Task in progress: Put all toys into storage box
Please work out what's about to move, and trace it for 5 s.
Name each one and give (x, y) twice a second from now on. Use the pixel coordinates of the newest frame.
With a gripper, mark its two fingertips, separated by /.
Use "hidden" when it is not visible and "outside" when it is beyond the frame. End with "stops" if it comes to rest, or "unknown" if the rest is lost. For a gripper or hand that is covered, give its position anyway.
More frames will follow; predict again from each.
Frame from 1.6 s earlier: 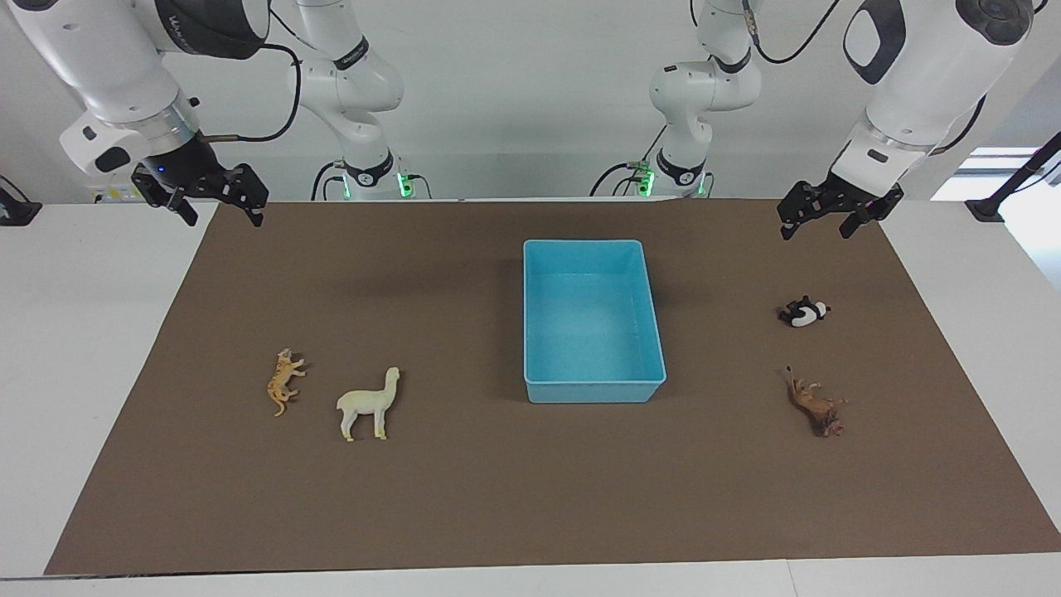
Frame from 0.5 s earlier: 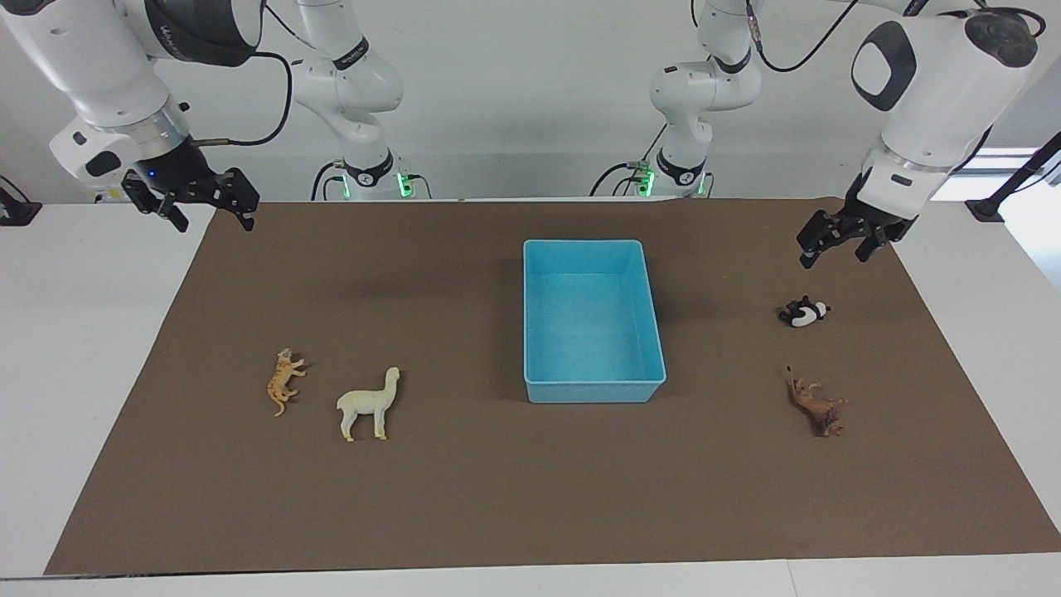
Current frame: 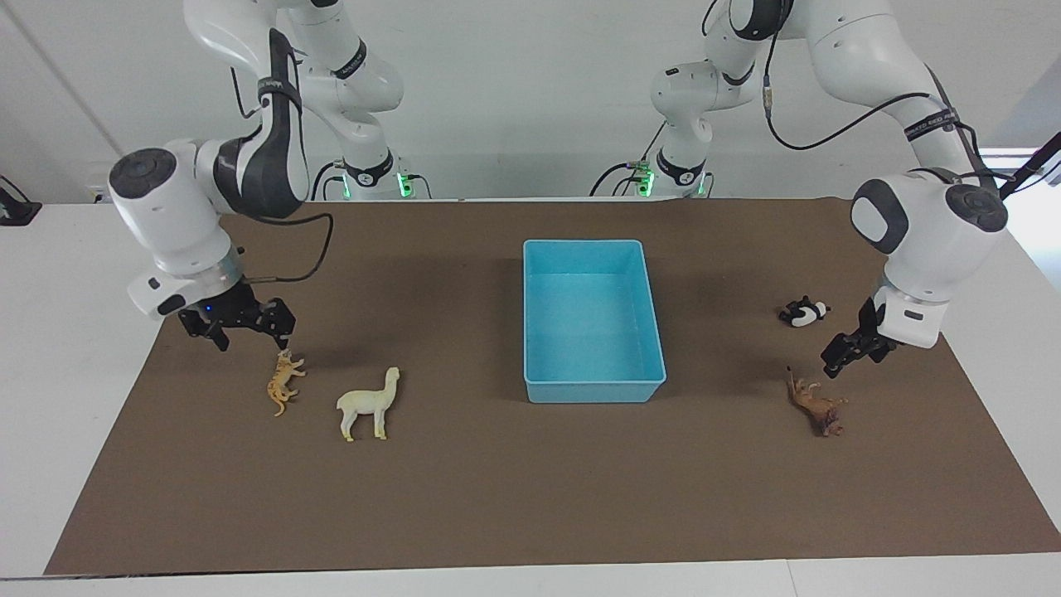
orange toy tiger: (283, 381) (283, 381) (283, 381) (284, 382) (281, 386) (285, 389) (361, 383) (466, 350) (550, 341) (565, 358) (565, 358)
brown toy lion: (816, 406) (817, 406) (819, 405) (826, 402) (817, 389) (739, 352) (616, 335) (602, 335) stops
robot's left gripper: (834, 364)/(878, 352) (822, 412)/(857, 392) (805, 404)/(838, 384) (802, 406)/(830, 386) (814, 400)/(824, 391) (715, 348)/(723, 336) (608, 318)/(627, 298) (687, 299)/(722, 272) (799, 287)/(847, 282) (802, 293)/(852, 302) (792, 305)/(839, 316)
robot's right gripper: (222, 331)/(278, 330) (244, 379)/(295, 379) (259, 375)/(307, 376) (267, 376)/(304, 377) (276, 381)/(293, 382) (266, 382)/(284, 385) (357, 372)/(373, 378) (452, 346)/(468, 353) (552, 307)/(579, 314) (490, 320)/(541, 331) (370, 379)/(422, 387)

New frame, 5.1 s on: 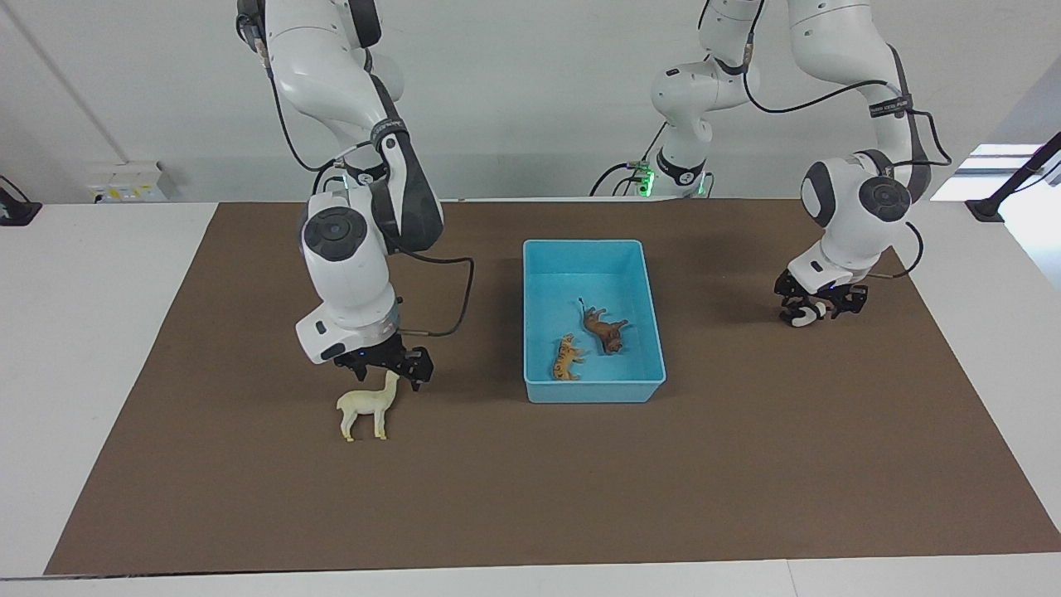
cream toy llama: (368, 405) (368, 405) (368, 405) (368, 405) (367, 405) (370, 401) (449, 353) (562, 305) (557, 325) (554, 333) (554, 333)
black and white toy panda: (804, 312) (804, 312) (804, 312) (804, 312) (803, 311) (801, 310) (801, 305) hidden (799, 289) (719, 293) (623, 320)
robot's left gripper: (787, 305)/(833, 315) (775, 305)/(820, 316) (773, 307)/(818, 317) (774, 307)/(819, 318) (775, 310)/(820, 320) (777, 312)/(817, 320) (783, 312)/(807, 316) (796, 309)/(821, 312) (798, 315)/(824, 315) (739, 320)/(762, 312) (624, 347)/(641, 333)
robot's right gripper: (363, 377)/(413, 387) (343, 369)/(388, 381) (361, 379)/(405, 389) (364, 383)/(407, 394) (372, 387)/(403, 395) (382, 390)/(395, 394) (466, 341)/(480, 346) (580, 296)/(595, 299) (552, 285)/(592, 297) (432, 336)/(486, 345) (297, 321)/(357, 331)

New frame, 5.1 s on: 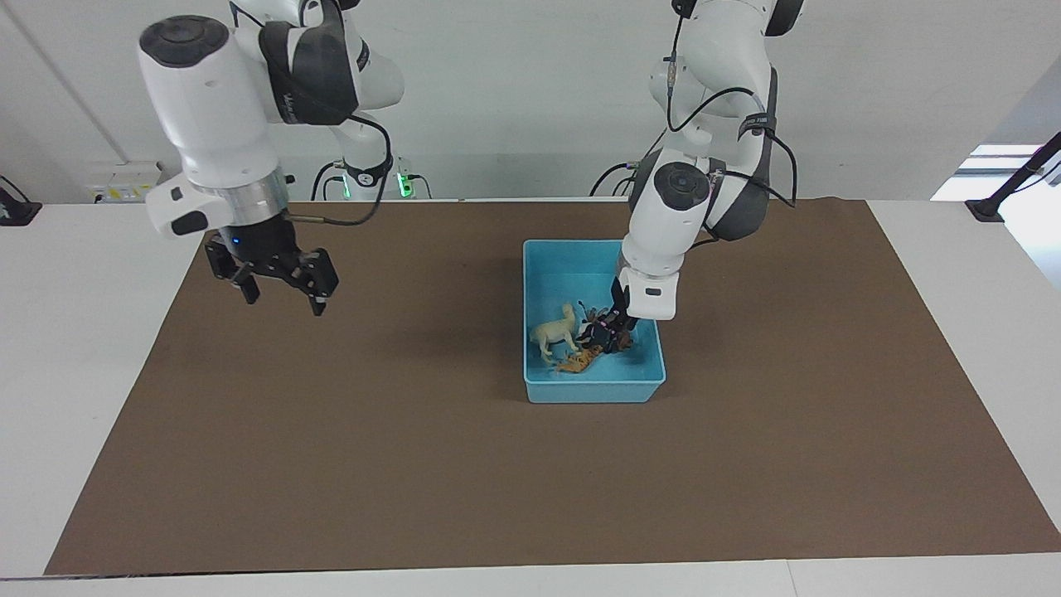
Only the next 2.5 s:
black and white toy panda: (599, 330) (625, 358) stops
robot's left gripper: (607, 347)/(627, 331) (667, 337)/(696, 308) (804, 249)/(850, 236) (798, 239)/(849, 232) (789, 226)/(840, 223) (793, 226)/(844, 223)
robot's right gripper: (257, 301)/(318, 312) (201, 252)/(262, 266) (231, 272)/(286, 279) (229, 259)/(285, 266) (219, 256)/(276, 263) (209, 255)/(268, 254)

